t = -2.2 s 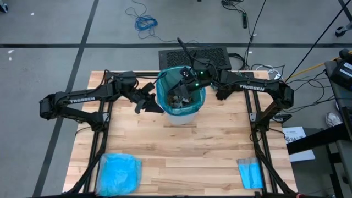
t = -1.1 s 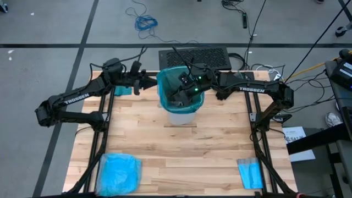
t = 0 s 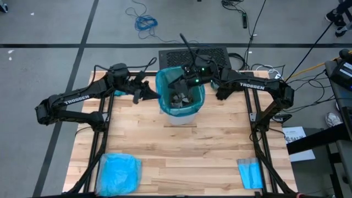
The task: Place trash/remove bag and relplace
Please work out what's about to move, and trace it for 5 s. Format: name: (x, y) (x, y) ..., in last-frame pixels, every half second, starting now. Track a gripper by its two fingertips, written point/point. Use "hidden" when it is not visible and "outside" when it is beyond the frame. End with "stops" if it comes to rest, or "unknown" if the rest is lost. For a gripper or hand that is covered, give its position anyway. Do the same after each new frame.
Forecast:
teal trash bag: (180, 91) (179, 91) (179, 91) (180, 92) (181, 92) (183, 92) (184, 92) (184, 92) (185, 92) (186, 91) (189, 90)
white plastic bin: (181, 97) (181, 97) (180, 97) (181, 97) (182, 97) (183, 98) (184, 98) (184, 98) (185, 98) (186, 97) (188, 96)
robot's left gripper: (160, 97)/(160, 97) (155, 106)/(155, 106) (152, 100)/(152, 100) (161, 84)/(161, 84) (163, 90)/(163, 90) (166, 97)/(166, 97) (157, 77)/(157, 77) (158, 71)/(157, 70) (161, 72)/(160, 71) (165, 75)/(164, 74) (168, 67)/(167, 66)
robot's right gripper: (168, 86)/(169, 85) (169, 89)/(169, 88) (169, 89)/(169, 88) (169, 87)/(170, 86) (167, 89)/(168, 88) (167, 92)/(167, 91) (168, 95)/(169, 94) (170, 97)/(171, 94) (172, 93)/(173, 91) (179, 84)/(181, 82) (179, 83)/(181, 81)

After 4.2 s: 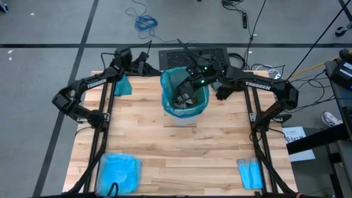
teal trash bag: (185, 92) (188, 91) (190, 89) stops
robot's left gripper: (162, 74)/(162, 73) (164, 72)/(164, 71) (172, 71)/(171, 70) (169, 63)/(168, 63) (174, 66)/(174, 66) (175, 67)/(175, 67) (176, 67)/(176, 67) (175, 60)/(175, 60) (171, 63)/(171, 63) stops
robot's right gripper: (175, 90)/(176, 88) (182, 85)/(184, 83) (180, 86)/(182, 84) (201, 78)/(205, 76) (205, 79)/(209, 77) (206, 79)/(209, 77) (206, 79)/(210, 77) (207, 79)/(210, 77) (216, 85)/(218, 86) (219, 90)/(218, 92) (218, 91)/(217, 92)

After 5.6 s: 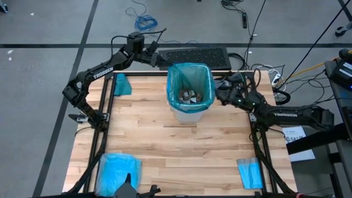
robot's left gripper: (172, 65)/(172, 65) (172, 56)/(172, 56) (170, 62)/(170, 62) (173, 54)/(173, 54) (171, 62)/(171, 62) (171, 62)/(171, 62) (172, 59)/(172, 59) (172, 59)/(172, 60) (160, 63)/(160, 64) (159, 78)/(159, 79) (160, 77)/(161, 78)
robot's right gripper: (213, 90)/(212, 91) (212, 80)/(212, 80) (213, 76)/(213, 76) (213, 75)/(213, 75) (208, 83)/(209, 82) (225, 83)/(228, 83) (220, 87)/(219, 87) (205, 80)/(206, 78) (213, 66)/(215, 65) (215, 77)/(216, 77) (222, 88)/(222, 88)

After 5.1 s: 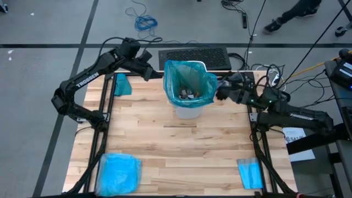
robot's left gripper: (161, 76)/(162, 78) (163, 73)/(164, 74) (163, 72)/(164, 74) (164, 74)/(165, 75) (158, 81)/(159, 82) (171, 82)/(171, 83) (176, 81)/(176, 82) (167, 78)/(167, 79) (155, 90)/(156, 92) (158, 89)/(159, 91) (158, 89)/(159, 90)
robot's right gripper: (222, 90)/(221, 90) (218, 82)/(218, 82) (208, 97)/(208, 97) (211, 89)/(211, 89) (217, 73)/(217, 73) (189, 79)/(189, 79) (184, 83)/(184, 83) (191, 72)/(191, 72) (187, 88)/(187, 88) (178, 100)/(178, 96) (170, 101)/(171, 95)

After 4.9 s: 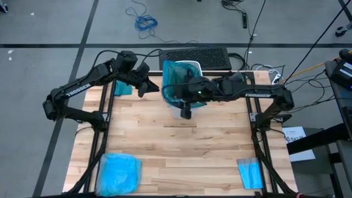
robot's left gripper: (158, 89)/(159, 91) (158, 89)/(158, 91) (158, 90)/(158, 92) (161, 87)/(161, 90) (169, 73)/(170, 78) (171, 75)/(172, 79) (169, 77)/(170, 82) (171, 78)/(172, 83) (170, 77)/(171, 81) (169, 75)/(169, 75) (156, 93)/(156, 93)
robot's right gripper: (171, 103)/(172, 96) (169, 99)/(169, 98) (178, 83)/(178, 83) (187, 76)/(187, 76) (185, 76)/(185, 76) (181, 79)/(181, 79) (180, 77)/(180, 77) (179, 77)/(179, 77) (176, 80)/(176, 80) (175, 79)/(175, 79) (175, 75)/(176, 72)

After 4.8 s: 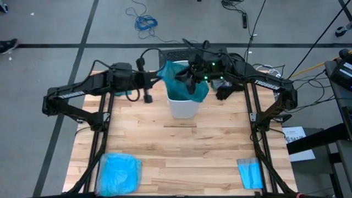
teal trash bag: (184, 83) (176, 88) (171, 90) (172, 90) (171, 90) (171, 91) (169, 91) (164, 96) stops
white plastic bin: (184, 90) (180, 91) (176, 94) (175, 95) (175, 95) (174, 94) (172, 93) (168, 98) (166, 101) stops
robot's left gripper: (163, 79)/(163, 79) (149, 95)/(149, 95) (144, 93)/(144, 93) (150, 87)/(150, 87) (147, 89)/(147, 89) (149, 85)/(149, 85) (148, 94)/(148, 94) (139, 109)/(139, 109) stops
robot's right gripper: (175, 77)/(176, 75) (176, 73)/(177, 70) (192, 83)/(193, 81) (197, 84)/(198, 83) (193, 90)/(194, 89) (188, 86)/(189, 85) (192, 81)/(192, 80) (184, 86)/(185, 83) (177, 84)/(179, 80) (173, 88)/(174, 84) (175, 88)/(177, 85)

